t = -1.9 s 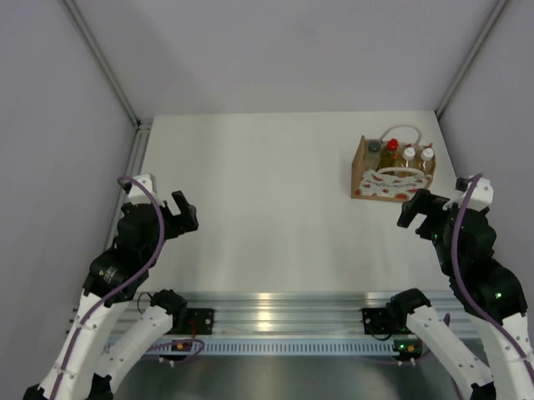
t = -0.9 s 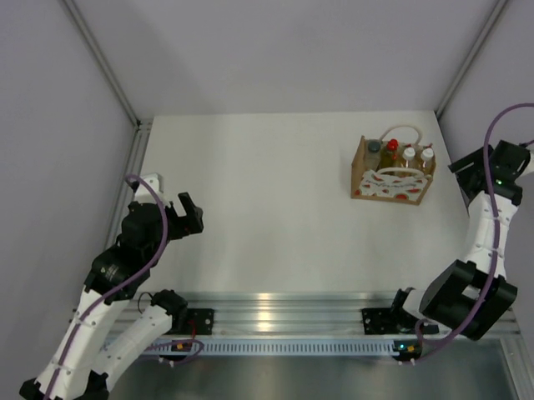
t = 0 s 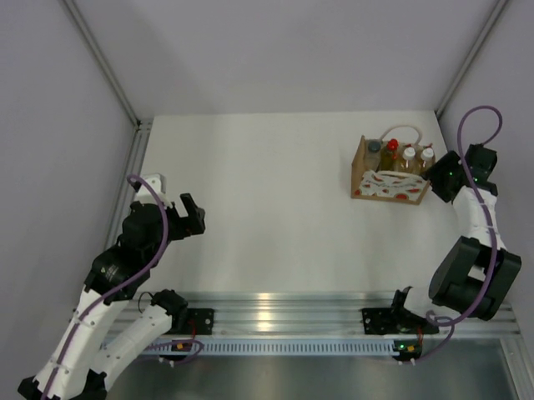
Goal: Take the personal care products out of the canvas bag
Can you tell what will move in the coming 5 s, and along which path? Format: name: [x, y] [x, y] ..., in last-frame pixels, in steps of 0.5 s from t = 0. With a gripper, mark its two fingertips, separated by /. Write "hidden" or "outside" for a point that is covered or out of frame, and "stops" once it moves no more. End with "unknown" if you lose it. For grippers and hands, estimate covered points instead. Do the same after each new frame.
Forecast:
canvas bag with watermelon print: [392, 170] [392, 170] [393, 171] [391, 172] [386, 170] [383, 169] [381, 170] stops
yellow bottle with red cap: [386, 164] [386, 164] [387, 165] [386, 165] [380, 162] [377, 160] [376, 160] stops
amber bottle with white cap: [403, 169] [403, 169] [404, 170] [402, 171] [394, 169] [389, 168] [388, 169] [385, 170] stops
amber bottle with white cap: [421, 170] [421, 170] [421, 172] [420, 173] [411, 173] [406, 173] [404, 175] [401, 177] [400, 180] stops
left gripper: [166, 203]/[185, 195] [177, 184]/[199, 178] [291, 129]/[313, 125] [356, 140]/[375, 137] [360, 144]/[381, 143] [359, 144]/[380, 146] [354, 140]/[377, 145] [352, 138]/[374, 142] [351, 138]/[375, 142] [353, 139]/[375, 144] [354, 141]/[373, 145]
right gripper: [422, 175]/[430, 184] [424, 182]/[428, 186] [421, 187]/[425, 190] [417, 189]/[420, 192] [403, 187]/[405, 191] [395, 186]/[398, 191] [392, 188]/[395, 191] [389, 190]/[391, 194] [387, 193]/[389, 196] stops

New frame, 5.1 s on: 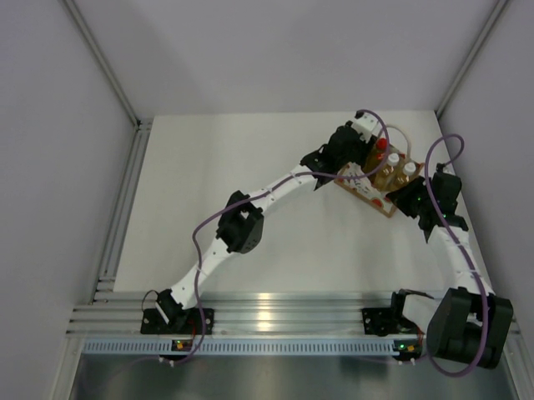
clear bottle with dark cap: hidden hidden hidden [353, 161] [350, 153] [340, 138] [304, 133] [261, 166] [245, 189] [245, 194] [247, 194]
left gripper: [355, 141]/[373, 145] [353, 140]/[370, 144] [352, 140]/[370, 143] [353, 139]/[370, 142] [352, 130]/[371, 133] [338, 112]/[358, 114] [295, 105]/[317, 107] [249, 139]/[270, 140] [230, 166]/[251, 166] [225, 171]/[251, 170] [220, 168]/[260, 167]

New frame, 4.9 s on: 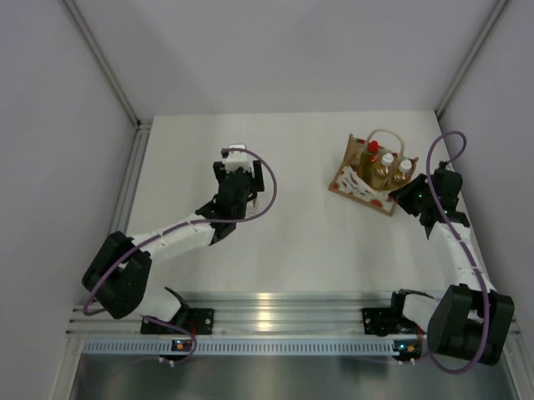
left gripper: [221, 170]/[259, 169] [215, 158]/[266, 155] [280, 129]/[335, 145] [341, 128]/[382, 150] [345, 125]/[381, 143] [350, 135]/[382, 150] [354, 137]/[382, 151] [363, 144]/[380, 151] [363, 142]/[380, 149] [364, 139]/[380, 145] [364, 136]/[380, 142]

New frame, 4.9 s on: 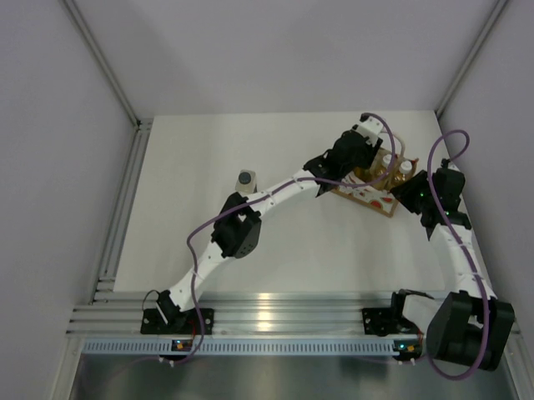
yellow bottle with red cap: [365, 162] [363, 155] [357, 138] [336, 111] [295, 139] [272, 165] [269, 170] stops
left gripper: [364, 137]/[380, 143] [363, 129]/[380, 136] [354, 110]/[371, 116] [327, 82]/[344, 86] [287, 111]/[304, 113] [263, 140]/[280, 142] [257, 148]/[276, 149] [243, 142]/[281, 145] [249, 120]/[304, 131] [310, 109]/[361, 134] [337, 119]/[379, 145]

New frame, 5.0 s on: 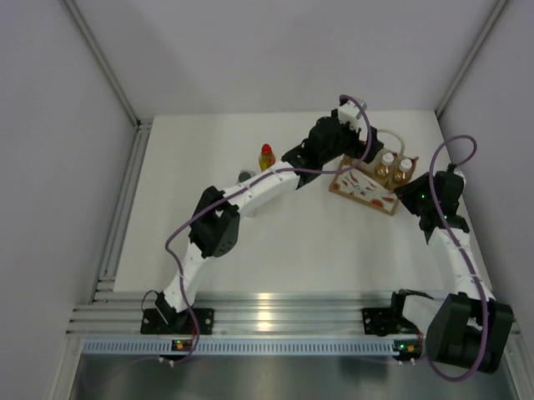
amber bottle with white cap: [380, 175] [380, 175] [380, 175] [380, 175] [380, 175] [378, 173] [374, 165] [361, 145] [298, 118] [238, 126] [224, 165]
left gripper: [339, 120]/[380, 146] [355, 137]/[389, 157] [361, 141]/[393, 161] [369, 148]/[394, 161] [375, 152]/[393, 161] [377, 151]/[394, 158] [376, 140]/[394, 147] [361, 114]/[378, 120] [288, 86]/[306, 88] [222, 97]/[239, 95] [210, 139]/[226, 137]

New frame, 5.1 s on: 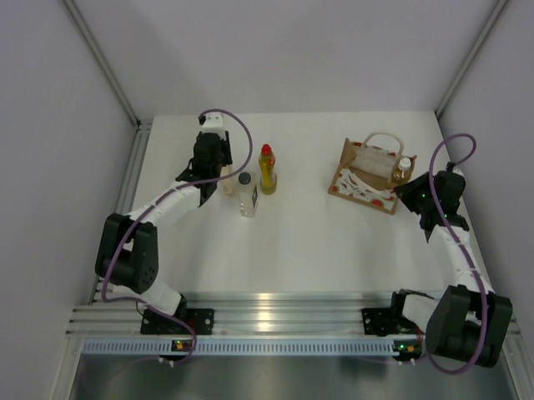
left gripper: [214, 148]/[230, 147] [219, 155]/[238, 153] [212, 145]/[243, 143] [219, 125]/[262, 124] [314, 122]/[356, 134] [359, 141]/[390, 157] [382, 155]/[407, 171] [388, 160]/[407, 171] stops

